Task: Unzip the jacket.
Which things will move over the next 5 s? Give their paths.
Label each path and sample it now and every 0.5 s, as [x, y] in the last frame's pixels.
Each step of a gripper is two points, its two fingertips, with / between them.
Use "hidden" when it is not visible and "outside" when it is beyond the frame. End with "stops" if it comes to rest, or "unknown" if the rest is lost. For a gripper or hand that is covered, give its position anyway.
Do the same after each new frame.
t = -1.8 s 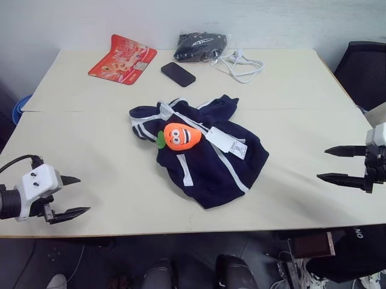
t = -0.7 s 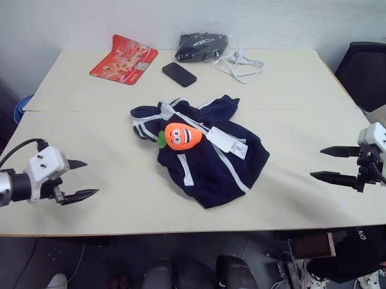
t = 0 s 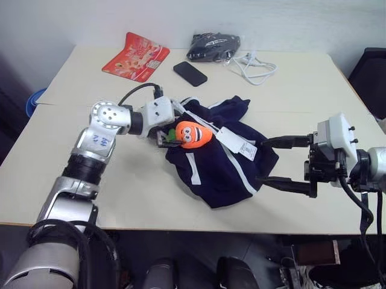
orange carrot toy: [191, 135] [182, 133] [172, 132] [63, 161] [22, 180] [21, 184] [17, 188] [11, 191] [7, 193] [3, 193] [10, 191]
navy jacket with white trim: [213, 151] [209, 151] [206, 151] [210, 151] [213, 151] [213, 151] [211, 151] [208, 151] [204, 152] [199, 160] [194, 174]
white paper tags: [236, 143] [233, 142] [229, 141] [234, 143] [236, 143] [236, 143] [234, 143] [230, 143] [228, 143] [226, 148] [223, 158]
left gripper: [189, 120]/[187, 143] [179, 123]/[179, 140] [169, 125]/[172, 137] [60, 158]/[68, 163] [10, 180]/[31, 174] [45, 136]/[67, 151] [96, 107]/[110, 130] [135, 111]/[141, 120] [144, 118]/[146, 122] [131, 140]/[134, 143] [125, 167]/[129, 171]
right gripper: [259, 143]/[255, 179] [252, 142]/[248, 179] [245, 141]/[242, 178] [226, 144]/[226, 180] [219, 147]/[221, 182] [226, 160]/[224, 194] [223, 175]/[216, 204] [209, 186]/[200, 208] [218, 192]/[212, 205] [246, 196]/[246, 199] [264, 194]/[264, 209]

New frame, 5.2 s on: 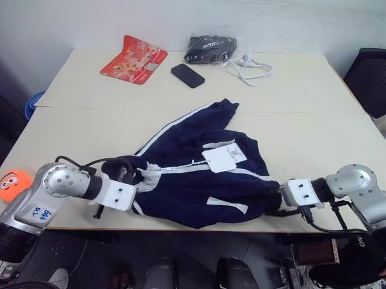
orange carrot toy: [16, 188] [5, 192] hidden [7, 192] [6, 192] [6, 193] [5, 195] [9, 193] [14, 192] [11, 195] [10, 199]
white paper tags: [224, 157] [219, 157] [221, 157] [220, 157] [220, 156] [219, 153] [219, 150] [222, 151] [230, 151] [257, 147] [308, 143]
left gripper: [126, 167]/[132, 171] [116, 194]/[125, 225] [146, 155]/[146, 177] [156, 154]/[156, 174] [157, 151]/[157, 172] [157, 151]/[157, 171] [157, 151]/[158, 171] [160, 161]/[160, 174] [163, 173]/[163, 177] [159, 176]/[159, 180] [156, 178]/[156, 181]
right gripper: [263, 192]/[264, 214] [265, 172]/[274, 207] [222, 158]/[224, 178] [196, 153]/[198, 163] [194, 159]/[195, 162] [193, 160]/[193, 162] [191, 161]/[192, 163] [200, 162]/[200, 164] [217, 164]/[218, 166] [249, 162]/[250, 165] [306, 157]/[306, 160]

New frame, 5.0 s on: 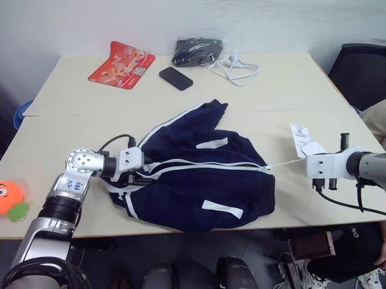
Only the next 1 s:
white paper tags: [308, 143] [330, 122] [283, 150]
left gripper: [156, 178]/[156, 181] [155, 179]/[155, 182] [140, 164]/[138, 188]
right gripper: [306, 157]/[306, 160] [320, 138]/[320, 140] [289, 147]/[288, 163]

